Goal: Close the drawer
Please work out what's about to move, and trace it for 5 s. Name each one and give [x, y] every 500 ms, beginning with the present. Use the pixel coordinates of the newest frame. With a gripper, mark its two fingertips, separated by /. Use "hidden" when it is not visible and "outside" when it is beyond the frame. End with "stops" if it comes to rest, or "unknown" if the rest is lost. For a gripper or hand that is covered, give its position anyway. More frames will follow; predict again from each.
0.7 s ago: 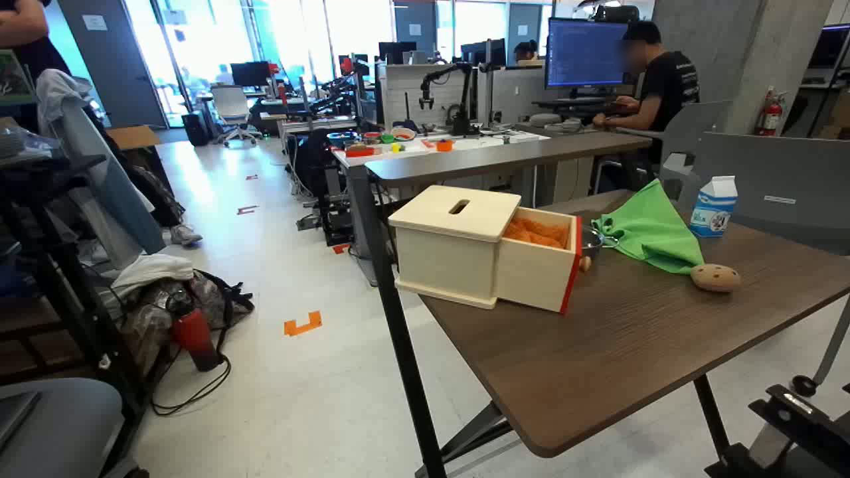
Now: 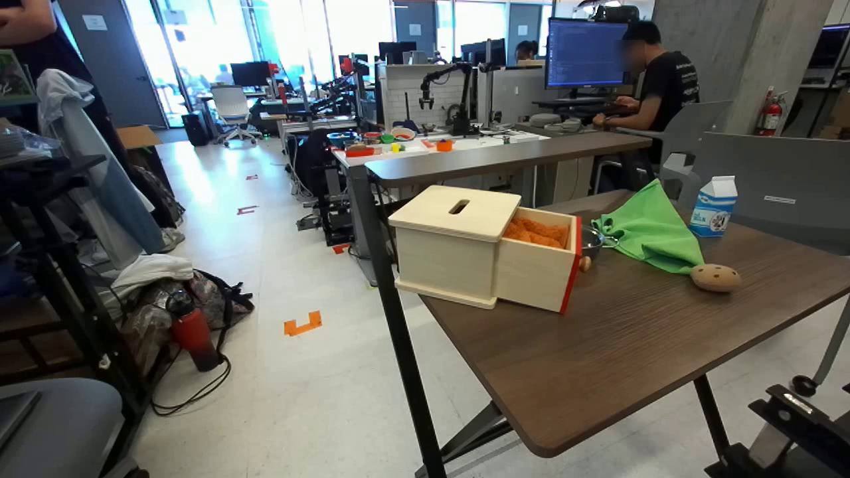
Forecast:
gripper: outside outside outside outside outside [773, 206]/[786, 252] [745, 236]/[761, 285] [742, 237]/[752, 284] [685, 250]/[678, 290] [632, 258]/[621, 293] [586, 250]/[572, 280]

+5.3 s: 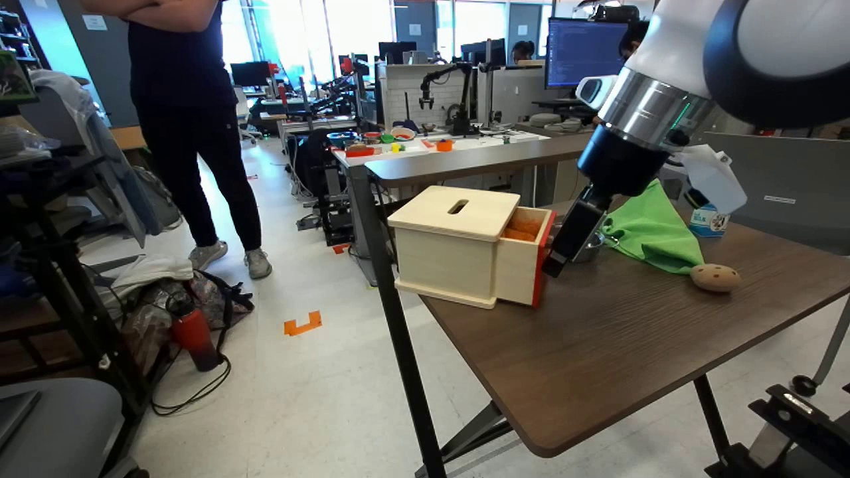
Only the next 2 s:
wooden drawer with red front: [502, 252] [482, 250] [462, 247] stops
gripper: [565, 244]/[548, 272] [536, 240]/[517, 266] [512, 239]/[490, 262] [509, 238]/[486, 259] [539, 235]/[518, 256]

